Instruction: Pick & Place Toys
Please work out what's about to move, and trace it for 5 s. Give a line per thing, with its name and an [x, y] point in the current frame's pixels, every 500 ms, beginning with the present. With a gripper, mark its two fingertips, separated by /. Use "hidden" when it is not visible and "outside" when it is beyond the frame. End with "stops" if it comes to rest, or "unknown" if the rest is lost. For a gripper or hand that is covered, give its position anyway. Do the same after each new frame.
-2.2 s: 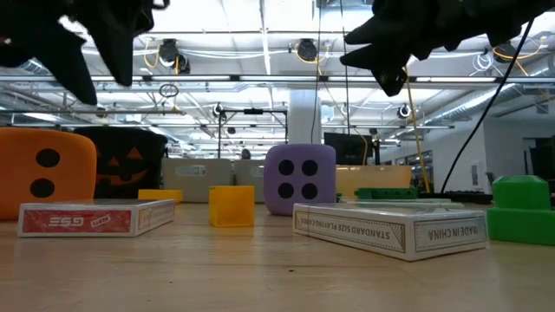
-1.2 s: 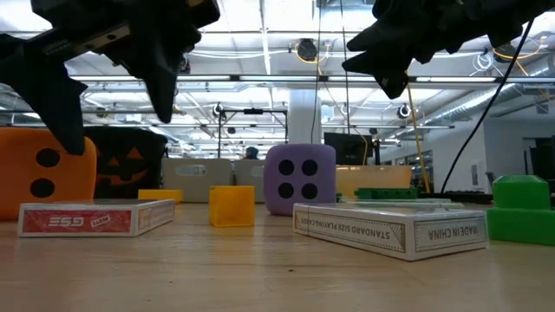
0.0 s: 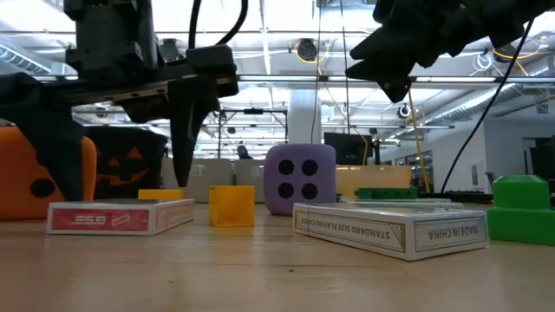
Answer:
red and white playing card box: [121, 217] [123, 216] [125, 216] [123, 216] [121, 217] [114, 216] [109, 215] [105, 215] [138, 198] [196, 144] [263, 88]
yellow cube block: [232, 206] [232, 206] [232, 206] [232, 206] [232, 206] [232, 206] [232, 206] [232, 206] [249, 206] [263, 207] [265, 207]
robot's left gripper: [75, 203]/[177, 187] [67, 204]/[165, 196] [90, 210]/[182, 199] [88, 228]/[183, 217] [77, 225]/[164, 223] [80, 224]/[163, 224] [85, 225]/[157, 224] [81, 225]/[154, 225] [110, 210]/[176, 204] [175, 165]/[233, 146] [262, 106]/[305, 72]
robot's right gripper: [349, 57]/[345, 74] [349, 57]/[345, 74] [349, 58]/[345, 74] [349, 58]/[345, 74] [349, 58]/[345, 74] [349, 58]/[345, 74] [349, 58]/[345, 74] [349, 58]/[345, 74] [349, 58]/[345, 74] [348, 57]/[345, 74] [343, 6]/[340, 25]

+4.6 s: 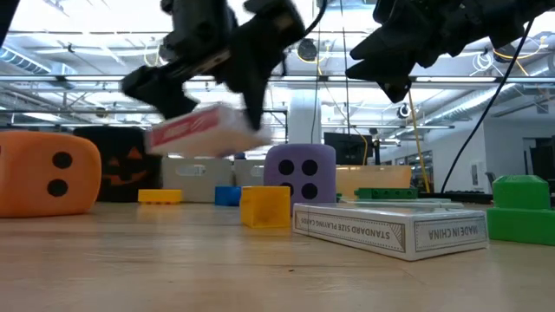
red and white playing card box: [208, 133] [277, 76] [282, 40] [272, 27] [264, 20] [262, 23] [261, 22] [261, 22] [260, 21] [262, 20] [276, 14]
robot's left gripper: [196, 152]/[254, 127] [263, 101]/[303, 68] [273, 52]/[294, 31] [261, 32]/[273, 15] [257, 35]/[264, 20] [253, 38]/[258, 24] [254, 37]/[258, 24] [255, 36]/[258, 22] [255, 36]/[259, 21] [243, 16]/outside outside
robot's right gripper: [348, 57]/[345, 73] outside/[343, 14] [349, 28]/[351, 47] outside/[321, 30] [304, 11]/[303, 47] [288, 1]/[288, 38] [281, 0]/[282, 36] [274, 5]/[275, 37] [273, 15]/[274, 24] [275, 13]/[275, 22] outside

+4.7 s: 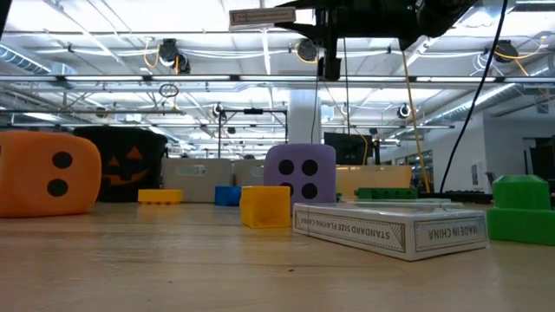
red and white playing card box: [263, 19] [284, 11] [306, 3] [315, 0] hidden hidden hidden hidden hidden hidden hidden
robot's left gripper: outside outside [263, 13]/outside [289, 0]/outside [287, 5]/outside outside outside outside outside stops
robot's right gripper: [277, 11]/[276, 20] outside outside outside outside outside outside outside outside outside outside

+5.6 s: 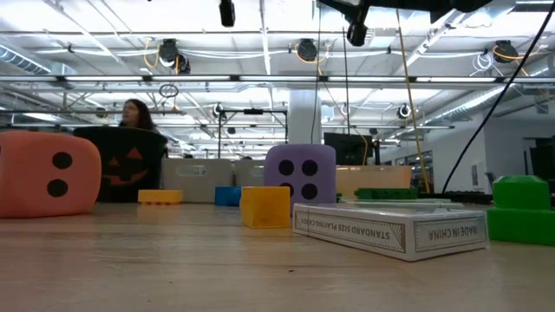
red and white playing card box: hidden hidden [229, 41] [216, 62] [214, 86] [211, 112] [207, 138] [207, 159] [208, 170] stops
robot's left gripper: outside outside [225, 40]/[229, 32] [212, 61]/[217, 55] [212, 77]/[218, 74] [209, 111]/[215, 110] [202, 137]/[208, 137] [202, 155]/[207, 155] [203, 164]/[210, 165] [207, 164]/[214, 165] [205, 169]/[212, 169]
robot's right gripper: outside outside outside/[322, 13] [324, 5]/[324, 30] [327, 35]/[329, 59] [329, 42]/[331, 67] stops

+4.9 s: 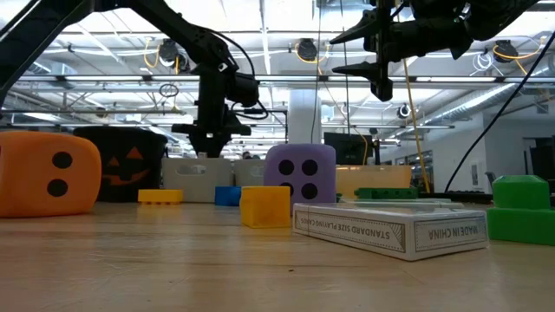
robot's left gripper: [206, 168]/[212, 169] [203, 168]/[214, 169] [200, 151]/[215, 152] [230, 99]/[244, 88] [293, 3]/outside outside outside outside outside outside [262, 4]/outside
robot's right gripper: [330, 44]/[332, 69] [330, 44]/[332, 69] [330, 44]/[332, 69] [330, 44]/[332, 69] [330, 44]/[333, 69] [332, 28]/[333, 57] outside/[338, 35] outside/[360, 9] [431, 132]/[435, 139] [406, 155]/[414, 161] [401, 183]/[410, 186]

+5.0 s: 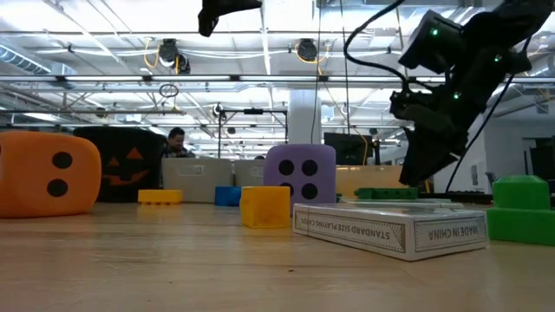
dark green studded brick: [393, 196] [394, 196] [395, 195] [394, 150] [376, 93] [347, 28] [344, 22] [342, 17] [338, 13] [330, 14] [324, 16]
flat pale box: [422, 205] [443, 201] [457, 205] stops
robot's left gripper: [262, 4]/outside [261, 7]/outside [261, 8]/outside [260, 9]/outside [263, 9]/outside [289, 23]/outside [313, 16]/outside [320, 17]/outside [322, 14]/outside [322, 19]/outside [319, 21]/outside
robot's right gripper: [401, 183]/[410, 186] [401, 202]/[410, 204] [402, 200]/[406, 201] [407, 156]/[411, 161] [370, 59]/[371, 71] [354, 21]/[353, 35] [350, 11]/[348, 26] [348, 7]/[346, 22] [346, 1]/[344, 16] [342, 6]/[340, 20] [331, 12]/[329, 26]

